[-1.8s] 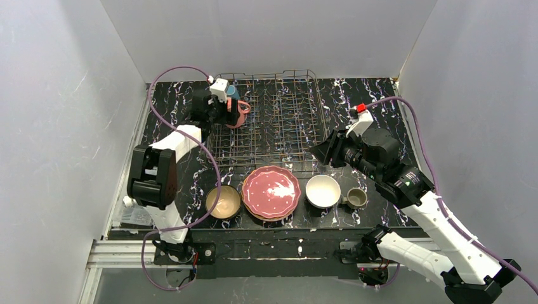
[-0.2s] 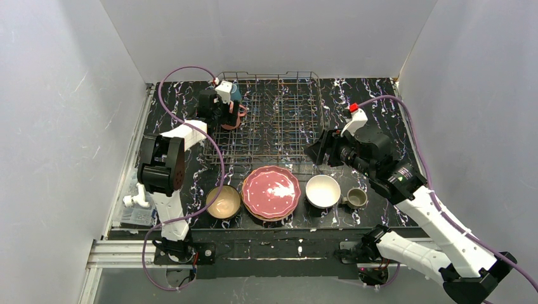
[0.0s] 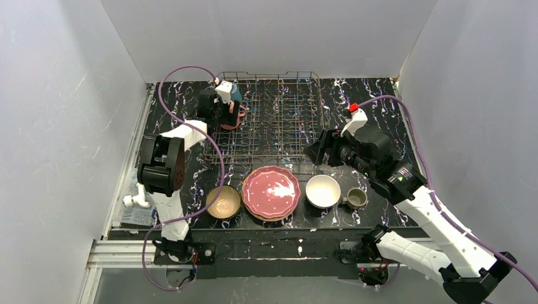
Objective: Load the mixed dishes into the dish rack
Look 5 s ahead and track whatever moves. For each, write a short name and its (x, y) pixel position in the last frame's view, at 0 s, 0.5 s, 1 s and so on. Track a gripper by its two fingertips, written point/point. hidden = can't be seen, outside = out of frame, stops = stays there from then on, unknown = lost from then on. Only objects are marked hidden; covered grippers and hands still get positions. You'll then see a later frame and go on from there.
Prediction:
robot's left gripper: (219, 109)/(235, 115) (214, 104)/(234, 111) (213, 102)/(233, 109) (219, 101)/(240, 109) (234, 118)/(256, 128) (233, 142)/(255, 151) (238, 159)/(258, 171) (238, 166)/(258, 178) stops
robot's right gripper: (304, 149)/(323, 148) (304, 149)/(324, 148) (312, 150)/(334, 149) (323, 163)/(346, 164) (340, 171)/(361, 174) (348, 180)/(365, 185) (347, 185)/(360, 189) (348, 188)/(360, 194) (347, 187)/(356, 192) (349, 191)/(351, 192) (349, 189)/(351, 190)

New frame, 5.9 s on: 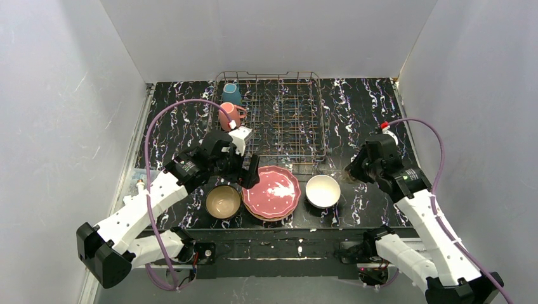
small grey-beige cup: (352, 172) (337, 157) (323, 142) (311, 133) (297, 127) (275, 136) (268, 140) stops
robot's left gripper: (239, 168)/(259, 180) (246, 167)/(265, 177) (253, 164)/(270, 170) (260, 154)/(272, 154) (260, 141)/(269, 141) (259, 138)/(267, 136) stops
robot's right gripper: (347, 168)/(349, 169) (336, 151)/(337, 152) (323, 137)/(324, 138) (320, 126)/(320, 127) (299, 128)/(299, 128) (276, 137)/(276, 137) (272, 141)/(272, 141) stops

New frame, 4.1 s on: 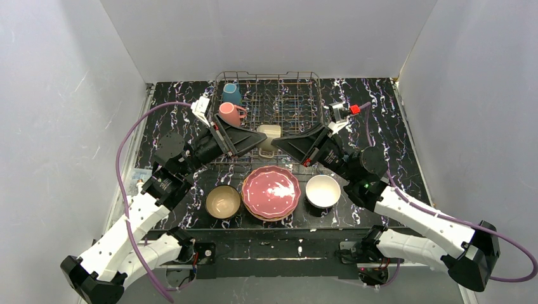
small grey-beige cup: (268, 139) (268, 138) (268, 138) (266, 136) (260, 133) (250, 130) (239, 128) (230, 128) hidden (226, 136) (226, 139)
robot's left gripper: (262, 138)/(264, 136) (263, 138)/(264, 137) (262, 137)/(264, 137) (259, 134)/(262, 134) (251, 132)/(259, 132) (235, 124)/(247, 125) (224, 124)/(239, 124) (219, 125)/(234, 123) (217, 127)/(232, 125) (216, 132)/(231, 130) (217, 136)/(231, 134)
robot's right gripper: (274, 140)/(274, 139) (273, 140)/(273, 140) (274, 141)/(273, 140) (284, 145)/(285, 141) (296, 151)/(300, 146) (299, 155)/(307, 151) (302, 158)/(311, 154) (306, 159)/(315, 155) (308, 162)/(318, 157) stops

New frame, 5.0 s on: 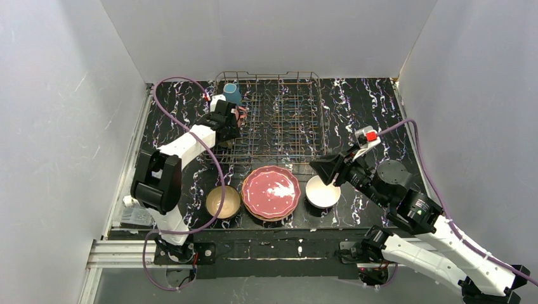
robot's left gripper: (217, 136)/(231, 133) (217, 139)/(231, 137) (218, 138)/(232, 136) (215, 140)/(233, 137) (214, 137)/(236, 133) (213, 129)/(236, 126) (202, 144)/(226, 141) (198, 173)/(220, 168) (200, 191)/(217, 184) (200, 203)/(214, 197) (204, 211)/(214, 206)
robot's right gripper: (309, 162)/(320, 157) (309, 161)/(321, 156) (308, 162)/(323, 156) (307, 163)/(324, 156) (308, 163)/(326, 156) (303, 164)/(323, 159) (292, 171)/(311, 166) (291, 172)/(309, 167) stops

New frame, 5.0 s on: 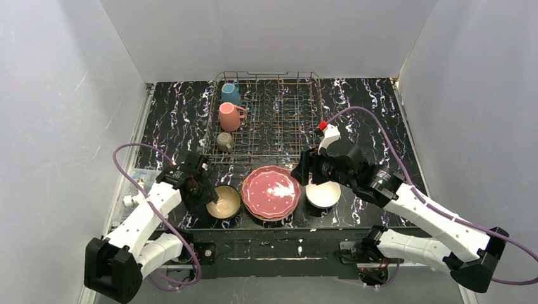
tan bowl with dark rim: (223, 202) (224, 202) (225, 201) (225, 198) (226, 193) (233, 187) (239, 181) (243, 177) (247, 173) (249, 170) (250, 170)
robot's left gripper: (203, 209)/(214, 203) (208, 212)/(215, 209) (212, 211)/(212, 211) (211, 208)/(212, 208) (212, 201)/(213, 201) (221, 191)/(222, 191) (232, 186)/(233, 186) (237, 182)/(238, 182) (238, 179)/(239, 178) (240, 175)/(241, 175) (241, 174)/(242, 174)
robot's right gripper: (291, 173)/(307, 169) (291, 175)/(308, 171) (293, 177)/(309, 173) (293, 177)/(309, 173) (292, 177)/(310, 173) (288, 180)/(306, 175) (271, 177)/(287, 171) (262, 173)/(276, 169) (255, 171)/(267, 172) (248, 170)/(258, 174) (243, 173)/(254, 177)

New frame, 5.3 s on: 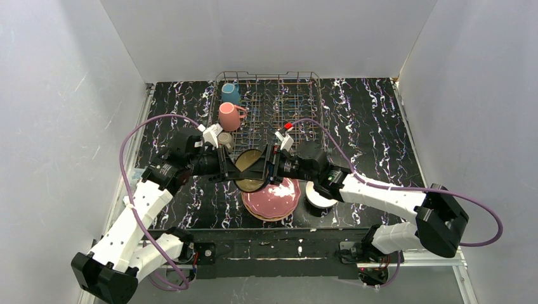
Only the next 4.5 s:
tan bowl with dark rim: (251, 170) (252, 171) (254, 171) (256, 172) (259, 172) (263, 170) (272, 151) (280, 132) (284, 118) (281, 109)
robot's left gripper: (243, 176)/(244, 176) (243, 176)/(244, 175) (244, 176)/(245, 176) (244, 173)/(249, 172) (240, 167)/(247, 167) (234, 167)/(242, 167) (225, 166)/(234, 167) (222, 170)/(231, 171) (224, 174)/(231, 175) (225, 178)/(231, 179)
robot's right gripper: (240, 174)/(251, 179) (243, 175)/(253, 179) (245, 176)/(254, 179) (247, 176)/(257, 178) (250, 175)/(261, 177) (253, 175)/(266, 177) (260, 158)/(274, 158) (275, 133)/(292, 133) (278, 119)/(296, 118) (282, 110)/(300, 107)

